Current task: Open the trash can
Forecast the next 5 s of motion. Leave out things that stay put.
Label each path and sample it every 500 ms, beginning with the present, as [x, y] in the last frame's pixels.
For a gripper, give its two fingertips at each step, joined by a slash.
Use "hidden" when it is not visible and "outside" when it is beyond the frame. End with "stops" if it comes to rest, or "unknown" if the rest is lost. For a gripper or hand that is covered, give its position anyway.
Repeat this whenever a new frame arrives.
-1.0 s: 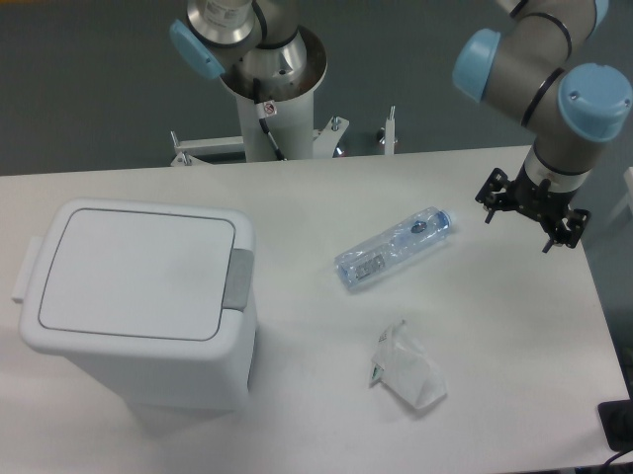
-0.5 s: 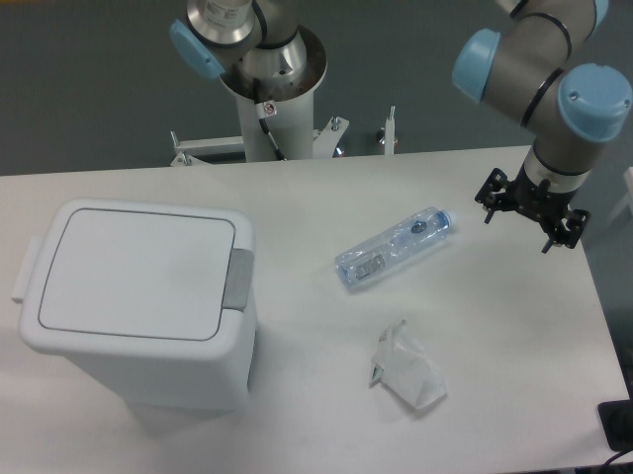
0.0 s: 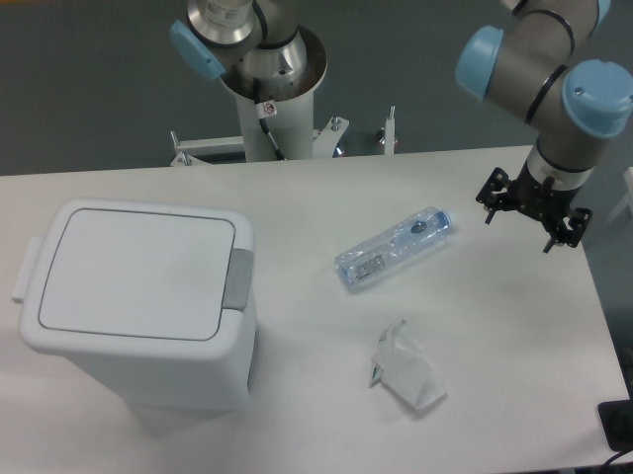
white trash can: [141, 299] [141, 299] [141, 299] [141, 299] [141, 299] [141, 299] [138, 297] [133, 294] stops
gripper: [546, 245]/[493, 219] [536, 262]/[478, 244] [493, 275]/[429, 265] [428, 292]/[356, 280] [353, 296]/[279, 281] [313, 299]/[241, 283] [320, 299]/[248, 285] [326, 297]/[250, 283] [469, 274]/[390, 272] [578, 276]/[506, 271] [589, 271]/[522, 262]

